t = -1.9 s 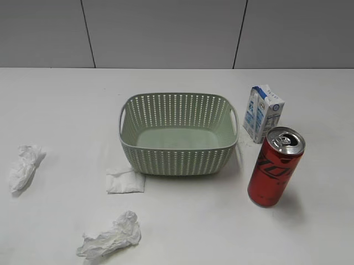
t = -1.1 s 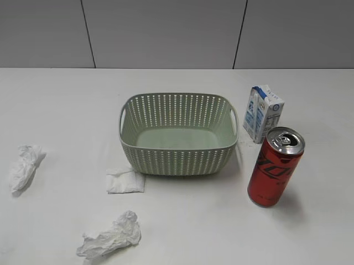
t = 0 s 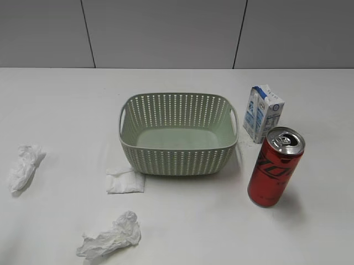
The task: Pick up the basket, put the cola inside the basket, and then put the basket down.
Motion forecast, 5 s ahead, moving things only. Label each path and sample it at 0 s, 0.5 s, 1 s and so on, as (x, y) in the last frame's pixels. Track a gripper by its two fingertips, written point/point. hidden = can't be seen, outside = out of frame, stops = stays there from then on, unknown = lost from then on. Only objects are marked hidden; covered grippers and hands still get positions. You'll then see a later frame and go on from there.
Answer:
green perforated basket: (179, 134) (179, 134) (179, 134) (179, 134) (179, 134) (179, 134) (178, 134) (177, 133) (172, 130) (154, 120) (138, 133)
robot's left gripper: outside outside outside/(12, 25) (40, 52)/(72, 52) (95, 97)/(124, 101) (117, 128)/(144, 129) (118, 135)/(145, 135) (125, 133)/(135, 133) (122, 132)/(122, 132) (100, 118)/(100, 118) (65, 144)/(65, 144)

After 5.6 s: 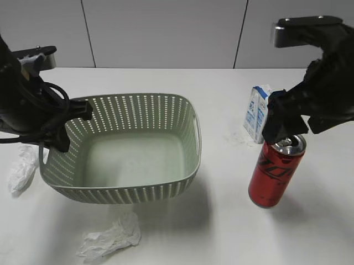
green perforated basket: (121, 149) (123, 145) (122, 145) (124, 142) (125, 140) (137, 142) (139, 148) (141, 147) (159, 134) (178, 132) (180, 133)
red cola can: (276, 167) (276, 167) (288, 163) (255, 118) (222, 73) (181, 131) (179, 140) (183, 144) (197, 136) (211, 132) (213, 129)
robot's left gripper: (65, 149)/(65, 149) (67, 146)/(67, 146) (67, 145)/(67, 145) (67, 144)/(67, 144) (70, 140)/(70, 140) (83, 140)/(83, 140) (85, 143)/(85, 143) (86, 144)/(86, 144) (106, 131)/(106, 131) (129, 130)/(129, 130) (120, 127)/(148, 125)
robot's right gripper: (271, 136)/(311, 129) (259, 151)/(298, 147) (273, 147)/(303, 141) (274, 48)/(306, 43) (201, 51)/(233, 40) (159, 123)/(184, 105) (155, 128)/(186, 104) (190, 35)/(225, 16) outside outside outside

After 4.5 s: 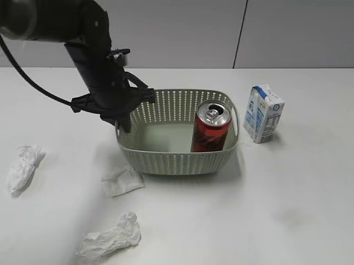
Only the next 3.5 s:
robot's left gripper: (129, 130)/(129, 130) (121, 127)/(148, 125) (86, 87)/(118, 84) (3, 76)/(37, 73) outside outside outside outside

